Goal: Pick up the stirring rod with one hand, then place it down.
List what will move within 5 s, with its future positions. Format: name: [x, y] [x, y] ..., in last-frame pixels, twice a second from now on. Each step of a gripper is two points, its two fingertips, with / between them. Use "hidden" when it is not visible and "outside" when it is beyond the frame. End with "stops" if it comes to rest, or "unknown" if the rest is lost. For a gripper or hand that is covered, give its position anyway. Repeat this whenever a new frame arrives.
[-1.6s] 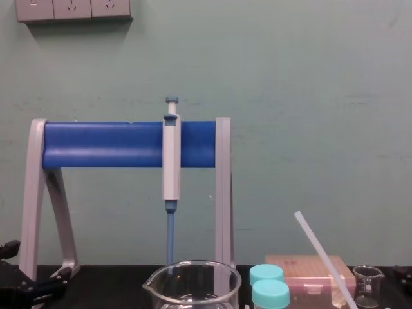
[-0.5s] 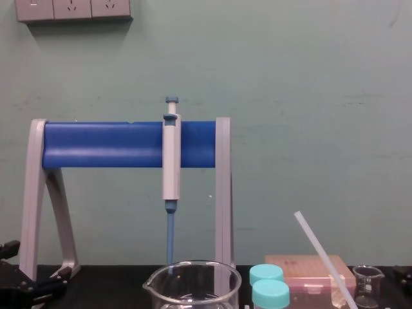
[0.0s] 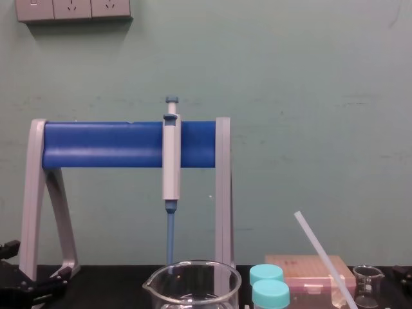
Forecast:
right black gripper: [395, 272]/[411, 249] [395, 270]/[411, 246] [396, 268]/[411, 242] [381, 243]/[409, 210] [342, 224]/[387, 186] [312, 226]/[352, 191] [295, 245]/[331, 216] [294, 250]/[328, 221] [293, 254]/[325, 227] [292, 259]/[323, 233] [298, 252]/[316, 237]

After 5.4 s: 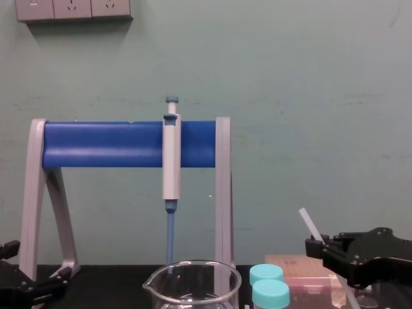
translucent white stirring rod: [346, 287] [346, 287] [346, 273] [354, 229] [368, 189] [367, 206] stops
right black gripper: [308, 247]/[313, 243] [308, 247]/[313, 243] [310, 230]/[315, 227] [319, 183]/[324, 180] [341, 140]/[350, 136] [341, 156]/[350, 152] stops

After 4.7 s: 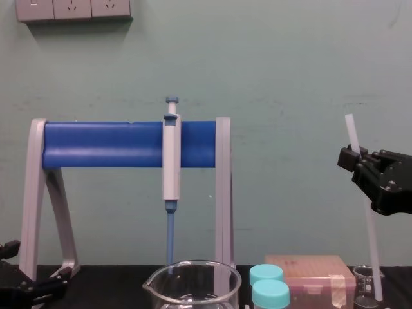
translucent white stirring rod: [367, 207] [367, 207] [367, 207] [367, 207] [364, 208] [363, 218] [362, 231] [362, 243] [361, 257] [360, 271] [358, 278]
right black gripper: [341, 157]/[350, 153] [341, 157]/[350, 153] [341, 157]/[350, 153] [341, 157]/[350, 153] [338, 156]/[347, 152] [336, 166]/[344, 162] [335, 178]/[343, 174] [334, 190]/[343, 187] [333, 206]/[340, 202] [331, 221]/[338, 217] [328, 230]/[338, 225]

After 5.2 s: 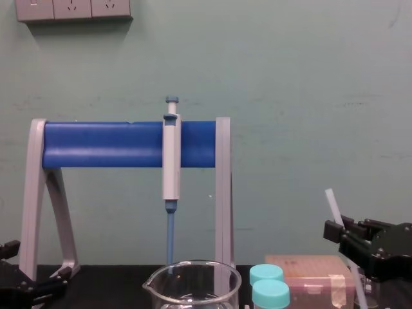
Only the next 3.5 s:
translucent white stirring rod: [356, 277] [346, 288] stops
right black gripper: [326, 229]/[339, 223] [315, 233]/[342, 217] [311, 237]/[348, 214] [325, 211]/[367, 188] [339, 184]/[386, 162] [387, 218]/[411, 196] [389, 248]/[411, 228] [389, 248]/[411, 228]

